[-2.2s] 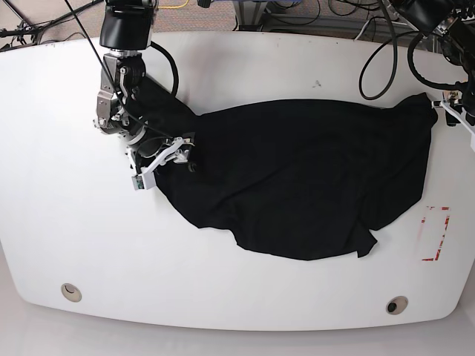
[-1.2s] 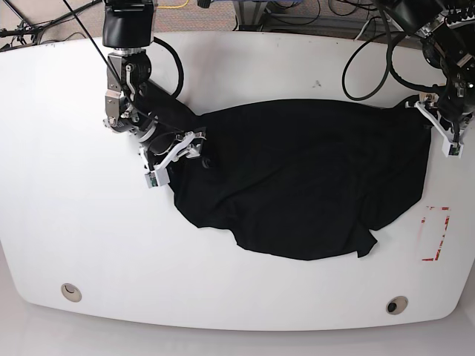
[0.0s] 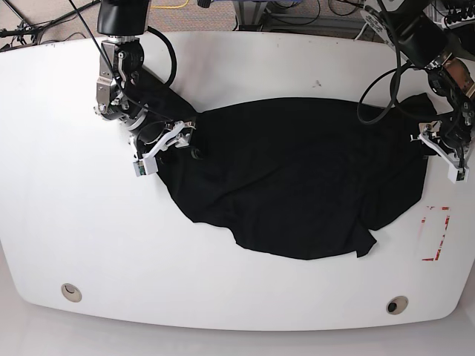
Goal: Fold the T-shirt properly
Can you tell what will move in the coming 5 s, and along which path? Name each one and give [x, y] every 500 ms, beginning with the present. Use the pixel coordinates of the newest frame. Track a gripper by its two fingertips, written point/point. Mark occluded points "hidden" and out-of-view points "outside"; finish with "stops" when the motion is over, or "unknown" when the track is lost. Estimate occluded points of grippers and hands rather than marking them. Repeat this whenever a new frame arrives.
robot's left gripper: [439, 158]/[422, 159] [431, 152]/[413, 153] [425, 141]/[407, 141] [411, 136]/[392, 133] [416, 135]/[395, 133] [404, 134]/[402, 133] [404, 144]/[403, 144] [416, 153]/[414, 153] [421, 144]/[419, 144] [413, 138]/[412, 137] [414, 132]/[413, 132]
robot's right gripper: [201, 158]/[174, 160] [198, 157]/[180, 159] [192, 155]/[190, 155] [192, 154]/[189, 155] [194, 155]/[186, 156] [193, 159]/[184, 161] [189, 174]/[182, 176] [164, 187]/[157, 188] [151, 192]/[139, 194] [182, 234]/[163, 235] [168, 243]/[146, 238]

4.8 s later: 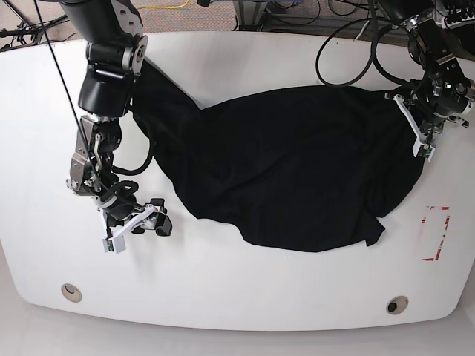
robot's left gripper: [413, 131]/[412, 131] [415, 132]/[414, 131] [415, 133]/[414, 133] [413, 133]/[412, 132] [412, 133]/[411, 132] [412, 132]/[411, 132] [413, 135]/[411, 134] [413, 137]/[412, 137] [414, 139]/[412, 139] [415, 152]/[414, 151] [421, 168]/[419, 167]
robot's right gripper: [169, 237]/[148, 235] [175, 238]/[152, 232] [190, 247]/[164, 240] [202, 239]/[177, 232] [213, 230]/[187, 224] [214, 228]/[189, 222] [209, 222]/[199, 220] [199, 223]/[198, 223] [187, 241]/[181, 241] [187, 244]/[163, 245] [168, 265]/[164, 266]

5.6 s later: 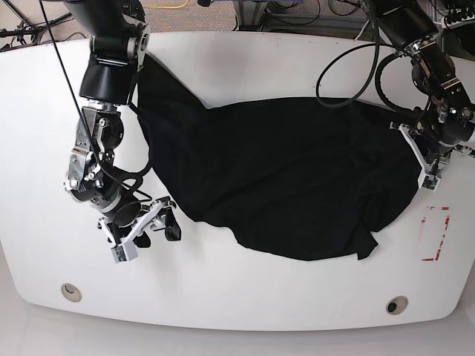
robot's left gripper: [420, 162]/[418, 161] [418, 145]/[411, 142] [415, 140]/[414, 139] [412, 144]/[408, 143] [414, 139]/[407, 136] [419, 137]/[417, 137] [418, 138]/[416, 137] [419, 138]/[416, 137] [418, 134]/[415, 133] [418, 133]/[415, 132] [421, 130]/[419, 130]
robot's right gripper: [176, 243]/[150, 248] [177, 239]/[148, 241] [182, 232]/[155, 231] [192, 222]/[167, 221] [197, 225]/[172, 223] [194, 224]/[170, 220] [200, 222]/[175, 218] [211, 217]/[189, 216] [208, 212]/[199, 212] [207, 210]/[205, 210] [206, 209]/[204, 209]

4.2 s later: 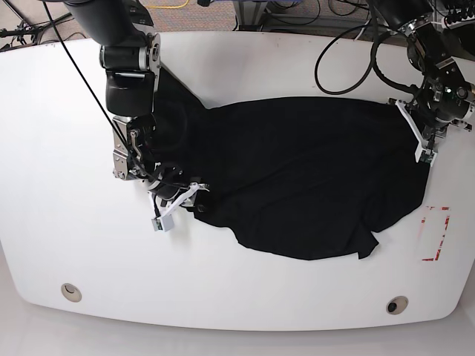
robot's left gripper: [417, 134]/[414, 133] [418, 130]/[416, 129] [422, 132]/[418, 131] [423, 166]/[401, 166] [436, 189]/[411, 190] [430, 217]/[407, 219] [417, 208]/[397, 212] [411, 210]/[391, 214] [398, 218]/[378, 223] [388, 215]/[369, 220] [396, 215]/[378, 223]
robot's right gripper: [209, 213]/[199, 212] [206, 209]/[205, 209] [206, 208]/[204, 208] [206, 208]/[204, 208] [203, 213]/[201, 213] [205, 204]/[203, 204] [206, 193]/[204, 194] [204, 187]/[202, 188] [204, 183]/[202, 184] [207, 181]/[205, 182] [207, 178]/[205, 178]

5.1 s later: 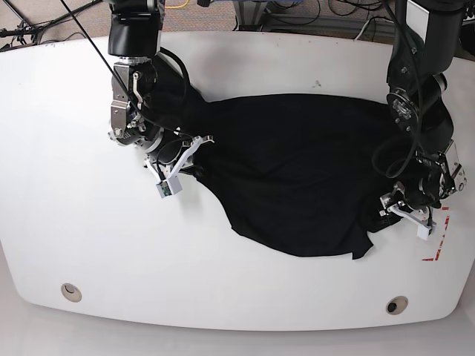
black T-shirt: [290, 159] [289, 159] [289, 158] [285, 158] [272, 160] [255, 195] [252, 201] [252, 200] [251, 198] stops
robot's left gripper: [396, 214]/[378, 223] [391, 217]/[376, 225] [378, 216]/[378, 216] [400, 224]/[399, 224] [430, 237]/[429, 237] [444, 265]/[443, 265] [459, 247]/[459, 247] [456, 226]/[446, 226] [446, 219]/[427, 219] [438, 200]/[411, 200] [416, 199]/[392, 199]
robot's right gripper: [207, 178]/[205, 178] [206, 177]/[205, 177] [206, 177]/[205, 178] [205, 181]/[204, 182] [177, 209]/[176, 210] [166, 278]/[164, 279] [160, 306]/[158, 307] [167, 299]/[165, 299] [166, 282]/[164, 282] [165, 267]/[163, 267] [164, 264]/[163, 265]

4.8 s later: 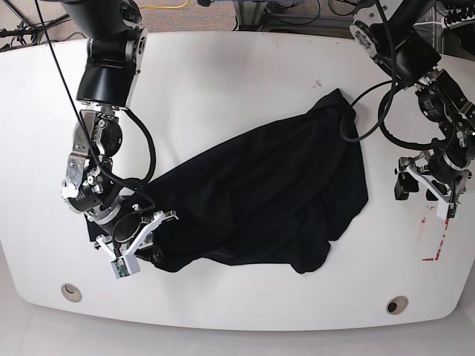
robot's left gripper: [428, 203]/[402, 202] [406, 194]/[384, 194] [386, 200]/[363, 200] [367, 200]/[345, 201] [358, 199]/[338, 200] [353, 200]/[336, 201] [340, 196]/[340, 196] [343, 197]/[343, 197] [358, 209]/[357, 208] [398, 222]/[398, 222] [424, 236]/[423, 236]
robot's right gripper: [164, 264]/[163, 265] [164, 264]/[162, 265] [164, 264]/[162, 265] [164, 261]/[162, 261] [164, 257]/[162, 257] [164, 256]/[162, 257] [164, 257]/[162, 257] [163, 256]/[162, 257] [160, 257]/[158, 258] [152, 261]/[150, 262] [151, 262]/[150, 263]

